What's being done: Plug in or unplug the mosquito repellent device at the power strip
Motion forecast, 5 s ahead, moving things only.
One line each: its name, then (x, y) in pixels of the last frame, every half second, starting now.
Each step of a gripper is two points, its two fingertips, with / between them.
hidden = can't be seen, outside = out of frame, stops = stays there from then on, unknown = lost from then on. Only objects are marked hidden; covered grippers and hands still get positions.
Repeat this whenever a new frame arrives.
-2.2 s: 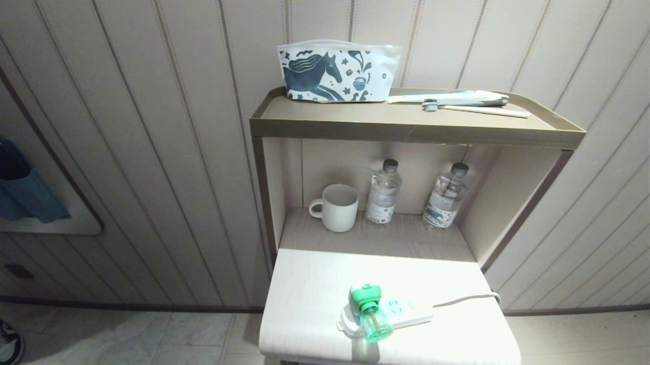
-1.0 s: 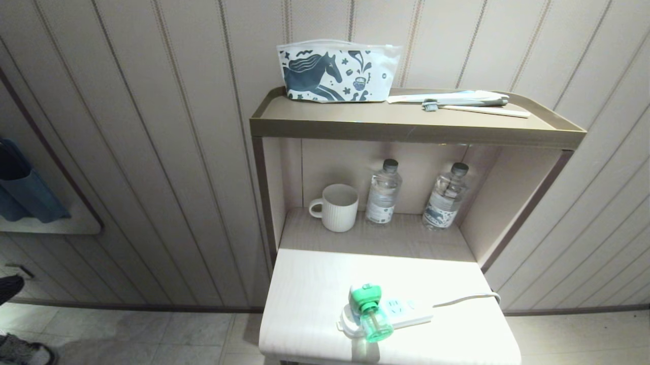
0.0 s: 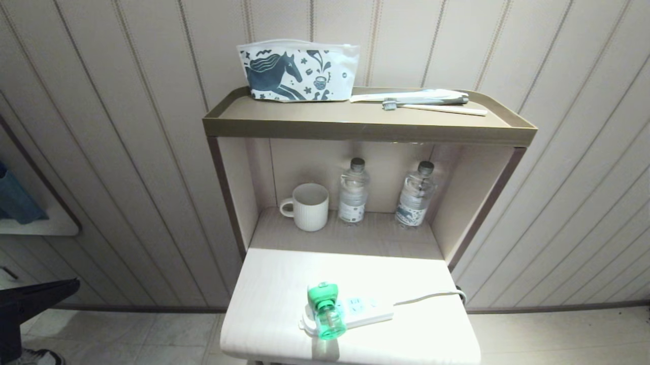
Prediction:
green and white mosquito repellent device: (326, 310) (302, 310) stops
white power strip: (348, 314) (327, 314) stops
robot's left gripper: (82, 286)/(83, 286) (82, 290)/(84, 291) (118, 288)/(119, 288) (178, 311)/(180, 311) (227, 307)/(229, 307) (235, 301)/(237, 301) (225, 298)/(259, 294) (242, 319)/(302, 313) (245, 318)/(311, 311) (243, 313)/(311, 304) (245, 312)/(312, 304)

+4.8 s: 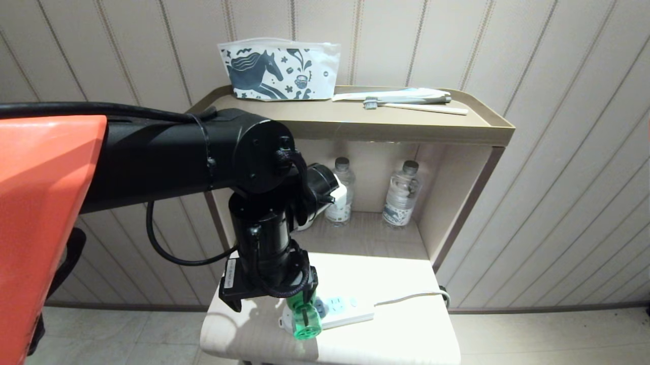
robot's left gripper: (243, 312)/(311, 304) (254, 310)/(318, 301) (261, 314)/(323, 306) (277, 314)/(338, 307) (282, 314)/(341, 307) (295, 314)/(328, 311) (295, 316)/(325, 312) stops
robot's right gripper: outside outside outside outside outside outside outside outside (599, 272)/(600, 271) (428, 269)/(429, 268) (391, 286)/(392, 285)

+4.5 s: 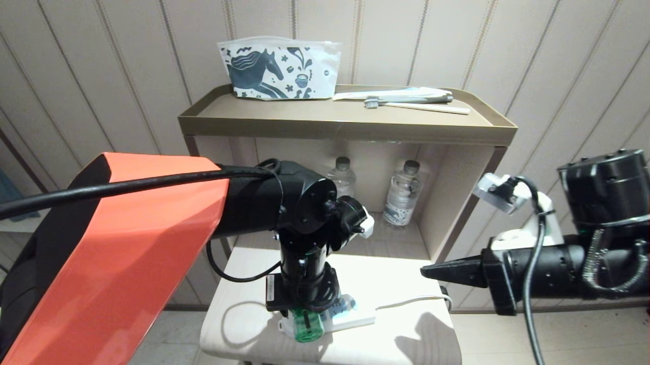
green and white mosquito repellent device: (307, 312) (307, 312) (307, 312) (307, 312) (307, 311) (307, 310) (307, 308) (305, 302) (299, 291) (275, 281) (233, 264)
robot's left gripper: (292, 317)/(322, 314) (294, 316)/(323, 313) (292, 316)/(322, 313) (292, 317)/(322, 313) (293, 315)/(322, 312) (292, 315)/(322, 312) (293, 311)/(322, 307) (293, 308)/(323, 305) (288, 294)/(319, 289) (263, 284)/(298, 278) (225, 268)/(266, 260)
robot's right gripper: (423, 271)/(423, 270) (390, 288)/(391, 287) (384, 307)/(385, 307) (374, 313)/(375, 313) (368, 315)/(369, 314) (360, 308)/(361, 307) (357, 313)/(358, 312) (356, 314)/(357, 313) (356, 314)/(357, 313) (361, 308)/(362, 307) (368, 292)/(369, 291)

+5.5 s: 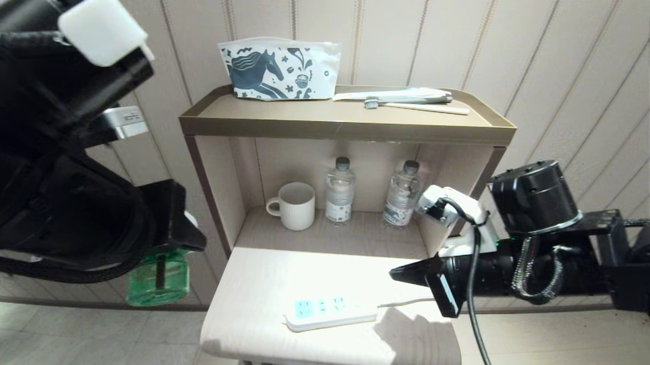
green and white mosquito repellent device: (159, 251) (27, 269) (8, 275) hidden hidden hidden (9, 282) (34, 282) (60, 282) (86, 269) (111, 238)
robot's left gripper: (158, 259)/(204, 249) (27, 276)/(79, 261) outside/(4, 293) outside outside outside outside/(3, 297) outside/(22, 297) (23, 296)/(66, 286) (109, 266)/(142, 265) (125, 229)/(160, 234)
robot's right gripper: (391, 275)/(392, 274) (445, 265)/(446, 264) (562, 264)/(563, 263) outside outside outside outside outside stops

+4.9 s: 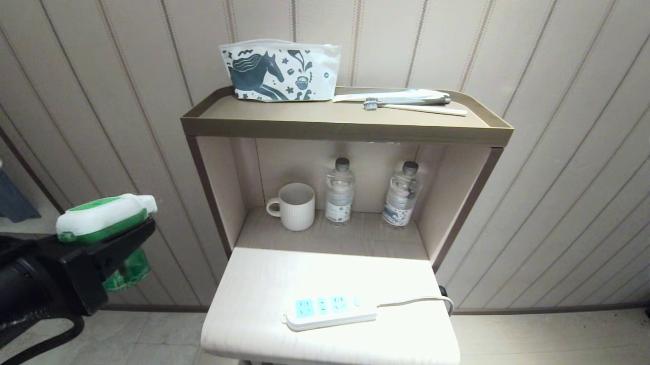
green and white mosquito repellent device: (108, 235) (130, 248) (127, 246) (127, 257) (136, 268) (137, 272) (139, 272) (145, 271) (155, 255) (158, 255) (158, 244)
white power strip: (331, 312) (331, 312) (331, 312) (331, 312) (331, 312) (331, 304) (329, 267) (329, 266) (329, 265) (329, 264) (330, 252)
robot's left gripper: (122, 227)/(157, 231) (138, 237)/(172, 246) (140, 232)/(171, 244) (137, 246)/(167, 259) (149, 255)/(177, 271) (150, 259)/(177, 275) (154, 256)/(180, 273) (158, 259)/(183, 276) (168, 241)/(194, 254) (167, 245)/(193, 256) (171, 240)/(197, 250)

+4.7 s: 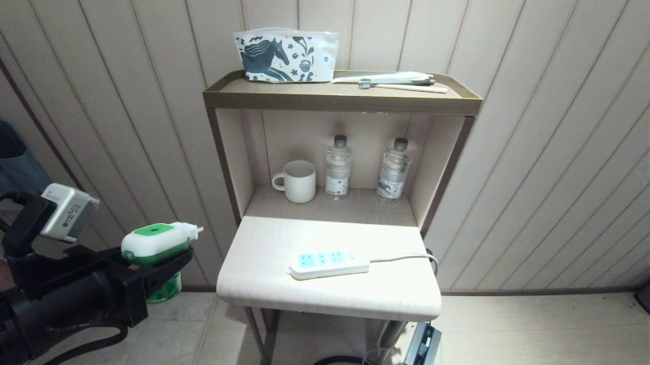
green and white mosquito repellent device: (159, 255) (157, 234) (161, 205) (166, 177) (190, 170) (229, 182) (263, 192) (260, 186) (263, 187) (264, 187) (261, 182)
white power strip: (329, 264) (331, 243) (331, 233) (332, 223) (333, 219) stops
robot's left gripper: (169, 246)/(196, 257) (168, 225)/(195, 234) (164, 209)/(191, 216) (164, 176)/(194, 178) (208, 172)/(238, 173) (264, 186)/(292, 188) (258, 179)/(285, 181) (255, 173)/(280, 174) (258, 177)/(283, 179) (258, 176)/(282, 178) (254, 172)/(279, 173)

